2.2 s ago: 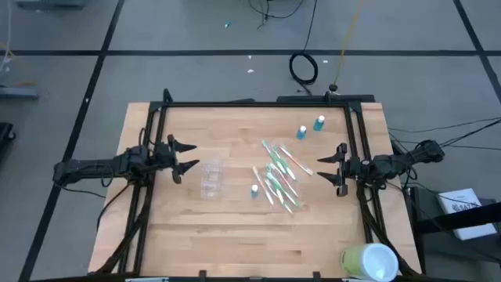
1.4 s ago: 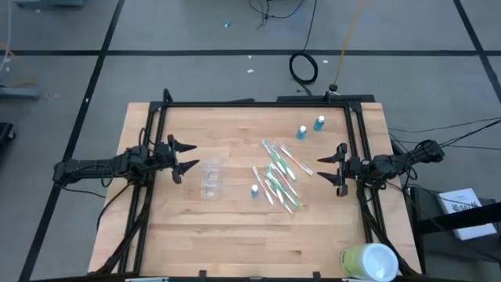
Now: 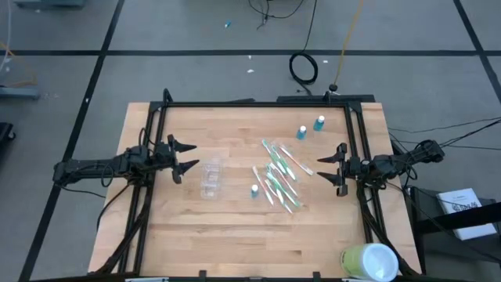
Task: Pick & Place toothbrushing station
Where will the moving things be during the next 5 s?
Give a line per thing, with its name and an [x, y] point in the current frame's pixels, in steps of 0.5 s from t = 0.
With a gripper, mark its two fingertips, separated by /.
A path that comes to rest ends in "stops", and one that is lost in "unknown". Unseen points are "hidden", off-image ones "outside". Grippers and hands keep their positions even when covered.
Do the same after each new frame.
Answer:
robot's right gripper: [316, 174]/[317, 163] [316, 174]/[317, 163] [316, 174]/[317, 163] [316, 174]/[317, 163] [316, 174]/[317, 163] [316, 174]/[317, 163] [316, 174]/[317, 163] [318, 172]/[317, 162] [318, 172]/[318, 161] [310, 181]/[310, 167] [304, 179]/[306, 165]

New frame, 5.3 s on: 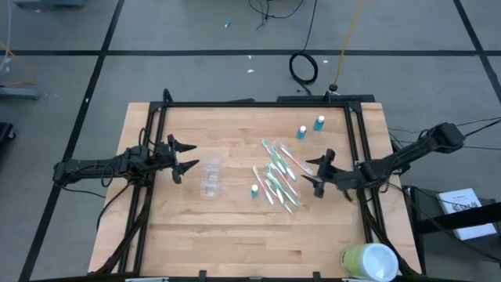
wrapped green and white toothbrush: [283, 162] [283, 162] [283, 162] [283, 162] [283, 162] [283, 162] [282, 161] [281, 157] [277, 158] [271, 164] [264, 170]
robot's right gripper: [301, 175]/[306, 162] [284, 176]/[286, 164] [282, 156]/[288, 146] [285, 173]/[290, 162] [290, 178]/[295, 167] [291, 177]/[295, 169] [292, 175]/[295, 171] [293, 171]/[293, 170] [290, 164]/[290, 163] [279, 165]/[279, 164] [274, 176]/[274, 175]

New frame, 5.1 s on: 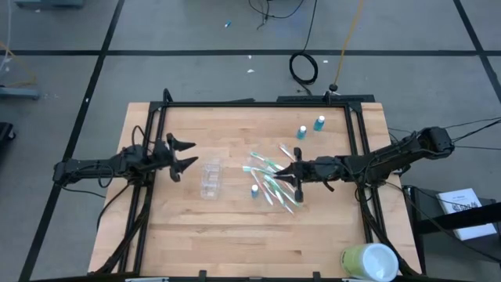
wrapped green and white toothbrush: [262, 171] [261, 170] [260, 169] [259, 168] [258, 169] [258, 169] [258, 169] [247, 157] [228, 153] [211, 149] [205, 150]
robot's left gripper: [196, 145]/[198, 157] [195, 144]/[196, 154] [204, 152]/[203, 166] [232, 162]/[231, 179] [248, 162]/[249, 180] [248, 163]/[249, 176] [248, 165]/[249, 169] [237, 154]/[238, 155] [213, 143]/[214, 144] [204, 143]/[205, 144] [196, 138]/[196, 139]
robot's right gripper: [274, 176]/[274, 175] [274, 173]/[274, 172] [271, 173]/[271, 172] [268, 173]/[268, 172] [268, 174]/[268, 173] [268, 174]/[268, 173] [268, 176]/[268, 172] [268, 178]/[268, 165] stops

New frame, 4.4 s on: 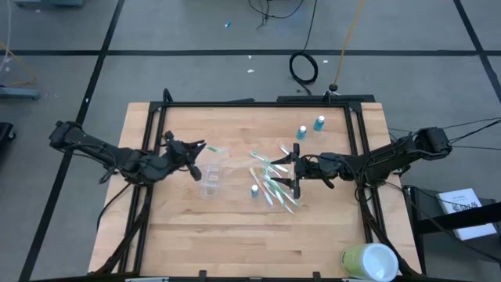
robot's left gripper: [205, 142]/[206, 143] [196, 139]/[197, 140] [201, 141]/[201, 141] [208, 143]/[209, 144] [209, 144]/[210, 145] [204, 140]/[212, 147] [198, 128]/[207, 136] stops
robot's right gripper: [271, 178]/[271, 164] [271, 177]/[271, 164] [271, 177]/[271, 164] [271, 177]/[271, 164] [271, 177]/[271, 164] [271, 177]/[271, 164] [271, 178]/[271, 165] [280, 176]/[283, 165] [280, 172]/[282, 163] [281, 172]/[283, 166] [282, 169]/[282, 168]

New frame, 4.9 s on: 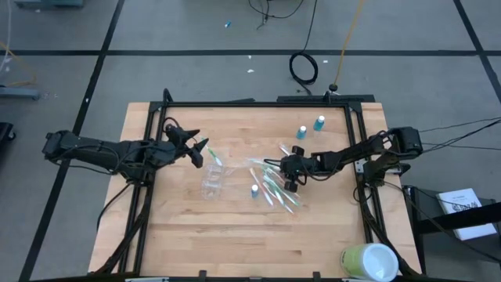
wrapped green and white toothbrush: [268, 164] [268, 157] [282, 152] [296, 148] [298, 150] [293, 156] [291, 156] [292, 157] [283, 160] [275, 163] [270, 167]
robot's left gripper: [200, 130]/[209, 139] [200, 130]/[209, 139] [200, 130]/[209, 139] [200, 130]/[209, 139] [200, 130]/[209, 139] [200, 130]/[209, 139] [200, 131]/[209, 138] [221, 139]/[227, 150] [242, 146]/[246, 158] [247, 151]/[250, 164] [250, 153]/[252, 166]
robot's right gripper: [282, 170]/[282, 168] [283, 163]/[283, 162] [296, 157]/[296, 156] [307, 159]/[307, 158] [310, 160]/[310, 159] [308, 165]/[308, 164] [302, 166]/[302, 165] [301, 166]/[301, 165] [294, 168]/[294, 167] [286, 170]/[286, 169] [278, 173]/[278, 172]

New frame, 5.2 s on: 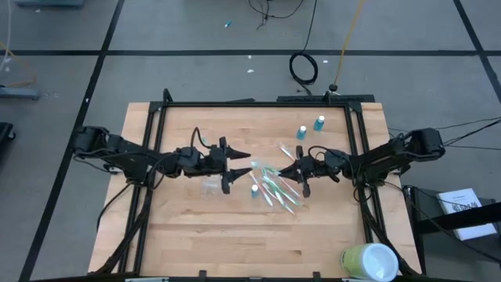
wrapped green and white toothbrush: [268, 168] [268, 168] [268, 168] [268, 168] [268, 168] [268, 168] [261, 164] [252, 158] [243, 152] [215, 149] [208, 150]
robot's left gripper: [250, 156]/[252, 170] [255, 153]/[259, 172] [256, 154]/[259, 170] [256, 157]/[258, 167] [256, 158]/[258, 166] [256, 158]/[258, 166] [257, 161]/[257, 165] [257, 160]/[257, 163] [233, 145]/[234, 147] [202, 139]/[204, 140] [196, 138]/[197, 140]
robot's right gripper: [278, 174]/[278, 173] [278, 174]/[278, 173] [278, 174]/[278, 173] [278, 174]/[278, 173] [278, 174]/[278, 173] [278, 174]/[278, 173] [278, 174]/[278, 173] [280, 176]/[278, 167] [293, 174]/[291, 161] stops

